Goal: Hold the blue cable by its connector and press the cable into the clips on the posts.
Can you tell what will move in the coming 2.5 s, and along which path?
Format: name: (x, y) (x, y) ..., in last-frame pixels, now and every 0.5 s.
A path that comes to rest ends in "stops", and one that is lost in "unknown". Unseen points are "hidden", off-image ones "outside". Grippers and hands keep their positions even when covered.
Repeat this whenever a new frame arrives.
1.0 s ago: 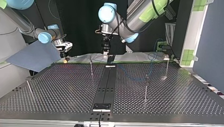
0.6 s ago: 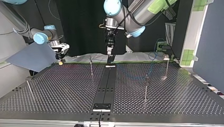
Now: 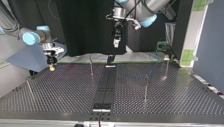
robot's left gripper: (116, 45) (121, 39) stops

